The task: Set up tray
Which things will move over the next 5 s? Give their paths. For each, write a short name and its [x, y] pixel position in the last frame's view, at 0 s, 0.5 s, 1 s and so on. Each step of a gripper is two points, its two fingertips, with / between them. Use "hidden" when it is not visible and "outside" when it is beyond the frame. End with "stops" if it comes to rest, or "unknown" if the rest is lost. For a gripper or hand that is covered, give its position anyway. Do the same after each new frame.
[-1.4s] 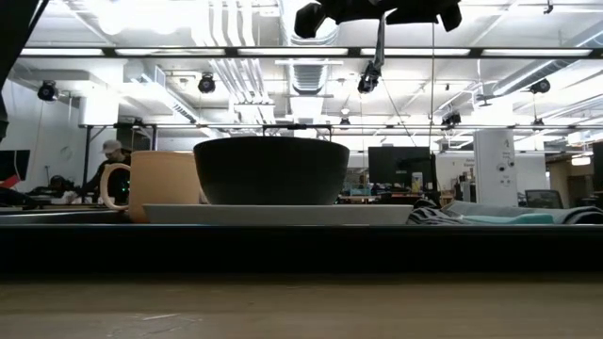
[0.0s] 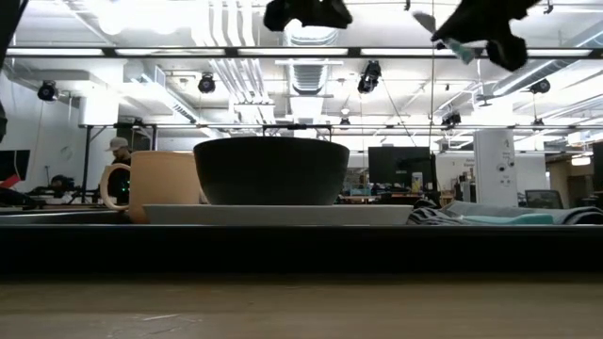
knife with teal handle: [443, 38] [439, 31] [436, 25] [443, 30] [437, 20] [412, 5] hidden hidden hidden hidden [345, 48]
robot's left gripper: [343, 25]/[346, 22] [297, 46]/[304, 39] [284, 59]/[289, 47] [315, 46]/[318, 27] [370, 23]/[373, 0] [377, 9]/outside [380, 5]/outside outside outside [359, 40]/[360, 38] [340, 64]/[341, 62]
robot's right gripper: [431, 44]/[432, 46] [419, 49]/[420, 51] [392, 53]/[393, 55] [418, 43]/[419, 46] [408, 25]/[408, 27] [391, 9]/[391, 11] [378, 3]/[378, 5] [365, 3]/[365, 5] outside/[364, 14] [374, 17]/[385, 47] [367, 12]/[379, 36]

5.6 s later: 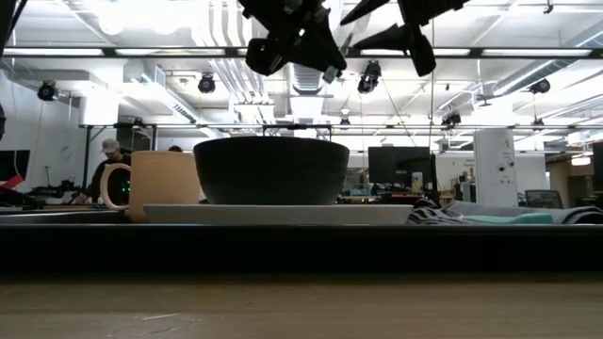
knife with teal handle: [340, 57] [343, 55] [343, 52] [397, 38] [462, 81] [495, 168] [466, 188] [459, 190] [464, 200] [470, 209] [476, 218]
robot's left gripper: [336, 69]/[337, 68] [339, 69]/[340, 67] [339, 68]/[342, 65] [322, 59]/[337, 38] [312, 52]/[327, 30] [311, 43]/[324, 19] [307, 33]/[320, 8] [307, 30]/[319, 5] [308, 28]/[319, 1] stops
robot's right gripper: [341, 25]/[350, 46] [341, 35]/[345, 45] [344, 37]/[344, 38] [382, 37]/[383, 37] [426, 83]/[427, 84] [439, 162]/[440, 163] [441, 192]/[442, 193] [427, 193]/[428, 193] [431, 200]/[440, 206] [420, 181]/[427, 187] [423, 197]/[436, 205]

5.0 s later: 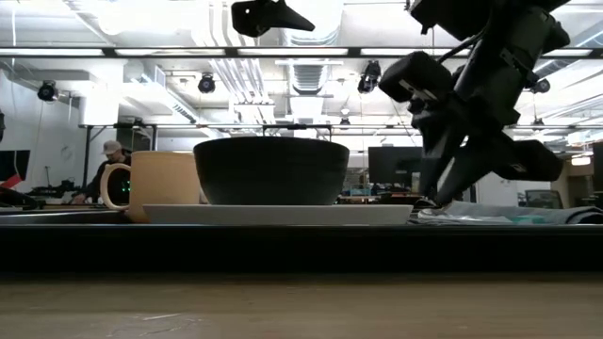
knife with teal handle: [476, 218] [476, 219] [476, 220] [476, 220] [476, 220] [476, 219] [475, 211] [474, 203] [473, 199] [471, 207] [470, 215]
black bowl: [271, 170] [271, 170] [271, 170] [271, 170] [271, 170] [269, 170] [260, 169] [250, 168] [242, 167] stops
white plate: [278, 215] [278, 215] [278, 215] [278, 215] [278, 215] [276, 215] [266, 215] [257, 215] [249, 215] stops
robot's left gripper: [309, 25]/outside [297, 23]/outside [297, 19]/outside [297, 17]/outside [297, 17]/outside [297, 17]/outside [298, 16]/outside [295, 20]/outside [295, 20]/outside [296, 15]/outside [296, 12]/outside
robot's right gripper: [423, 197]/[436, 205] [435, 229]/[449, 233] [432, 219]/[433, 219] [432, 219]/[439, 221] [430, 220]/[447, 226] [426, 236]/[439, 240] [433, 229]/[436, 230] [446, 214]/[449, 215] [454, 210]/[458, 210] [451, 230]/[454, 231] [448, 229]/[467, 233]

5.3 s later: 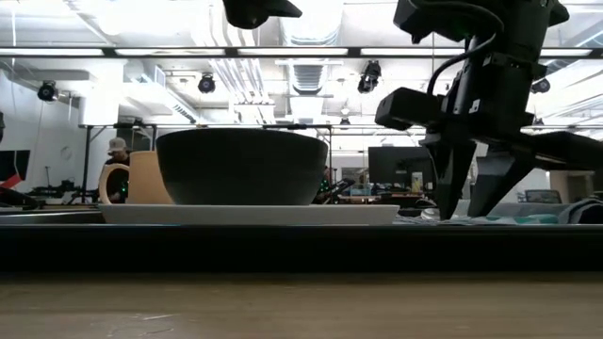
robot's left gripper: [296, 11]/outside [287, 34]/[298, 11] [193, 145]/[212, 146] [182, 176]/[200, 177] [179, 209]/[195, 213] [179, 217]/[195, 221] [183, 221]/[184, 221] [219, 149]/[219, 149] [268, 7]/[268, 7] outside outside
robot's right gripper: [447, 222]/[467, 227] [440, 159]/[454, 165] [411, 77]/[428, 91] [378, 15]/[393, 40] [366, 3]/[381, 29] outside/[377, 24] outside/[373, 13] outside/[375, 16] outside/[354, 11] outside/[342, 16] outside

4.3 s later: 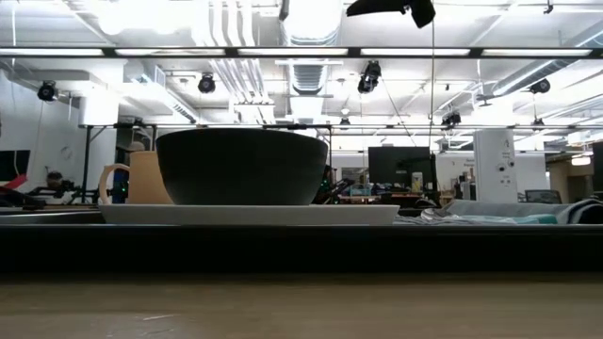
knife with teal handle: [469, 220] [469, 220] [469, 220] [469, 220] [469, 220] [469, 220] [469, 220] [469, 220] [469, 220] [466, 220] [455, 220]
fork with teal handle: [285, 5] [294, 11] [304, 18] [311, 19] [317, 20] [329, 24] [368, 40] [407, 57] [423, 127] [433, 186] [432, 197]
spoon with teal handle: [490, 219] [490, 219] [490, 219] [490, 219] [490, 219] [490, 219] [490, 219] [490, 219] [490, 219] [486, 219] [471, 217]
grey cloth napkin: [523, 214] [523, 214] [523, 214] [523, 214] [523, 214] [523, 214] [523, 214] [523, 214] [523, 214] [520, 214] [506, 212]
robot's right gripper: outside/[344, 14] outside/[350, 3] outside outside outside outside outside [381, 34]/[381, 34] [412, 127]/[412, 127] [396, 180]/[396, 180] [382, 179]/[382, 179]

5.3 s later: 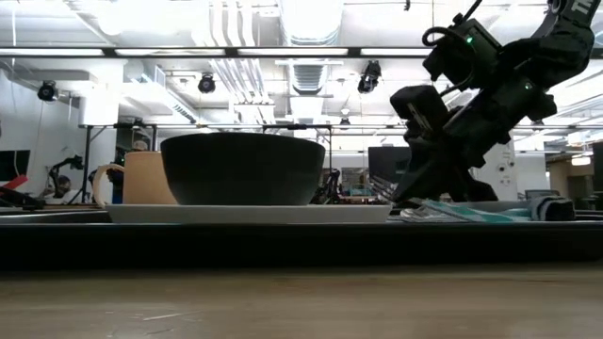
fork with teal handle: [441, 205] [452, 212] [463, 215] [469, 217] [469, 217] [469, 217] [466, 215] [468, 207] [463, 188] [447, 155] [432, 163]
black bowl: [243, 169] [243, 169] [243, 169] [243, 169] [243, 169] [243, 169] [243, 169] [226, 167] [213, 166] stops
white plate: [249, 214] [249, 214] [249, 214] [249, 214] [249, 214] [249, 214] [249, 214] [230, 214] [216, 214] stops
robot's right gripper: [394, 204]/[394, 204] [393, 199]/[396, 203] [385, 148]/[389, 155] [388, 122]/[401, 131] [397, 183]/[419, 188] [408, 206]/[430, 209] [416, 226]/[426, 227] [425, 225]/[427, 225] [418, 206]/[419, 206] [410, 168]/[411, 168] [399, 155]/[400, 156]

